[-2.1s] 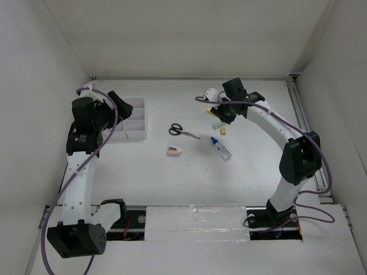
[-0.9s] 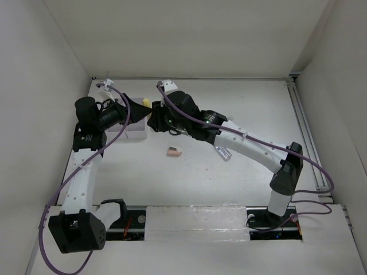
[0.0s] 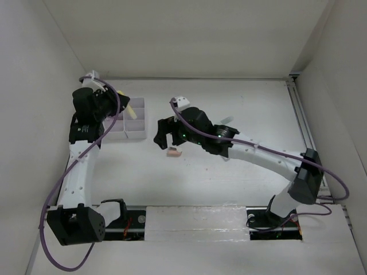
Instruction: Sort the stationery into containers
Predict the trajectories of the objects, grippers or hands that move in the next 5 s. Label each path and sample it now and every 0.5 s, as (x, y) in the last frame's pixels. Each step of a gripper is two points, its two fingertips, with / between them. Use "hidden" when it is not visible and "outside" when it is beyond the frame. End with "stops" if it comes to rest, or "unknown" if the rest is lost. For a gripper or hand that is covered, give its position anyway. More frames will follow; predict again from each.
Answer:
yellow highlighter: (128, 105) hidden hidden hidden hidden (118, 116) stops
robot's left gripper: (125, 99)/(127, 98) (95, 107)/(97, 104) (95, 109)/(96, 107) (99, 111)/(100, 109) (99, 113)/(104, 102) (94, 97)/(105, 76) (112, 116)/(130, 104) stops
robot's right gripper: (155, 138)/(172, 131) (192, 138)/(209, 130) (194, 141)/(211, 133) (192, 142)/(209, 134) (193, 141)/(210, 133) (207, 115)/(227, 115) (226, 114)/(244, 112) (220, 123)/(227, 108) (226, 127)/(230, 112) (227, 124)/(231, 111) (229, 122)/(230, 117)

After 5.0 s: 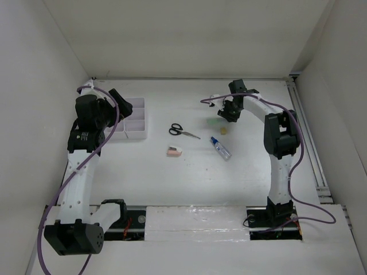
green highlighter: (218, 121) (217, 120) (217, 120) (216, 117) (216, 117) (203, 105) (177, 101) (159, 115) hidden hidden (114, 104)
robot's left gripper: (112, 115)/(131, 105) (113, 115)/(131, 105) (113, 115)/(132, 105) (113, 115)/(132, 105) (113, 115)/(132, 105) (117, 114)/(135, 105) (132, 107)/(148, 103) (136, 108)/(150, 106) (140, 108)/(147, 107) (136, 107)/(138, 106) (100, 98)/(102, 95)
robot's right gripper: (229, 122)/(230, 117) (227, 124)/(230, 114) (226, 123)/(227, 113) (222, 120)/(222, 117) (221, 121)/(221, 117) (217, 108)/(218, 105) (168, 115)/(171, 112) (159, 119)/(162, 116) (143, 124)/(147, 121) (139, 126)/(157, 114) (195, 131)/(213, 122)

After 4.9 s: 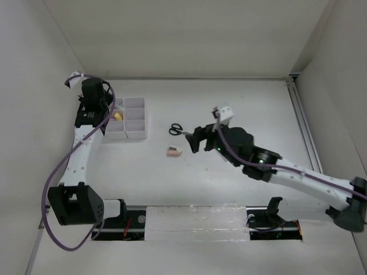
green highlighter: (114, 104) hidden hidden hidden hidden (106, 113) (106, 113) hidden hidden hidden hidden
robot's left gripper: (103, 96)/(105, 93) (95, 103)/(98, 101) (90, 99)/(92, 97) (93, 101)/(95, 98) (90, 106)/(103, 93) (77, 80)/(94, 61) (92, 100)/(112, 86) (100, 128)/(120, 116) stops
robot's right gripper: (186, 134)/(205, 125) (197, 141)/(214, 129) (195, 148)/(210, 135) (192, 152)/(207, 138) (192, 152)/(206, 137) (189, 148)/(206, 136) (189, 147)/(207, 136) (186, 157)/(199, 143) (174, 154)/(183, 141) (177, 157)/(183, 147) (176, 156)/(181, 147)

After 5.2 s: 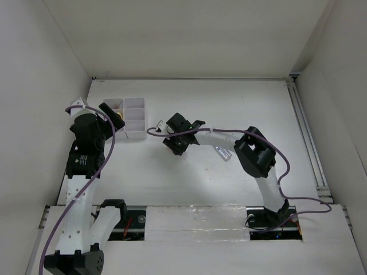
pink mini stapler: hidden (172, 147) hidden (150, 134) (142, 132) (116, 128) hidden hidden hidden hidden hidden
robot's left gripper: (99, 128)/(118, 115) (135, 137)/(149, 128) (144, 135)/(155, 130) (148, 134)/(150, 133) (142, 131)/(145, 130) (106, 128)/(108, 125) (104, 125)/(105, 121) (108, 126)/(109, 122) (112, 127)/(112, 124) (112, 128)/(113, 125) (111, 134)/(113, 119)
robot's right gripper: (176, 154)/(178, 149) (165, 148)/(170, 143) (149, 141)/(155, 138) (146, 141)/(152, 138) (140, 147)/(155, 136) (168, 145)/(183, 134) (177, 146)/(192, 136) (177, 147)/(192, 136) (176, 149)/(191, 138) (176, 151)/(190, 139) (174, 154)/(188, 142)

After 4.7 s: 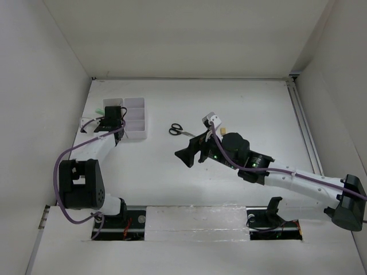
clear bottle with blue cap: hidden hidden (221, 149) (221, 149) (221, 148) (217, 145) (184, 144) (166, 144) (158, 141) (154, 139) (149, 134)
robot's left gripper: (113, 129)/(113, 125) (108, 130)/(110, 113) (102, 124)/(108, 103) (114, 127)/(128, 112) (115, 127)/(131, 114) (117, 127)/(133, 115) (139, 126)/(152, 120) (147, 124)/(157, 123) (147, 125)/(157, 122) (153, 124)/(154, 124) (148, 121)/(150, 121)
robot's right gripper: (175, 152)/(189, 140) (174, 154)/(188, 142) (201, 137)/(218, 133) (213, 152)/(229, 150) (215, 153)/(228, 152) (216, 151)/(222, 151) (183, 146)/(187, 144) (161, 151)/(163, 148) (156, 146)/(158, 144) (151, 143)/(153, 142) (148, 144)/(150, 140)

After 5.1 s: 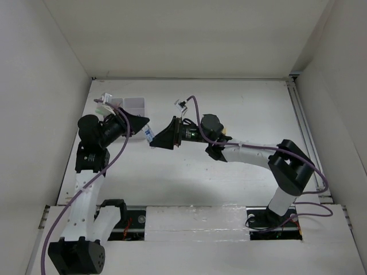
clear bottle with blue cap: (147, 132) (127, 92) (123, 89) (126, 93) (127, 96) (131, 100) (134, 103) (137, 104) stops
robot's left gripper: (145, 118)/(147, 117) (118, 79)/(121, 77) (114, 76)/(117, 74) (117, 80)/(120, 79) (120, 84)/(123, 83) (124, 87)/(127, 86) (120, 88)/(130, 84) (108, 76)/(126, 67) (104, 71)/(123, 59) (109, 87)/(129, 77) (112, 90)/(131, 80)
robot's right gripper: (150, 143)/(152, 139) (176, 143)/(182, 136) (191, 153)/(197, 144) (194, 157)/(200, 147) (196, 159)/(201, 149) (197, 161)/(202, 149) (197, 162)/(201, 150) (195, 150)/(205, 143) (211, 123)/(229, 126) (219, 133)/(232, 135) (217, 132)/(229, 132)

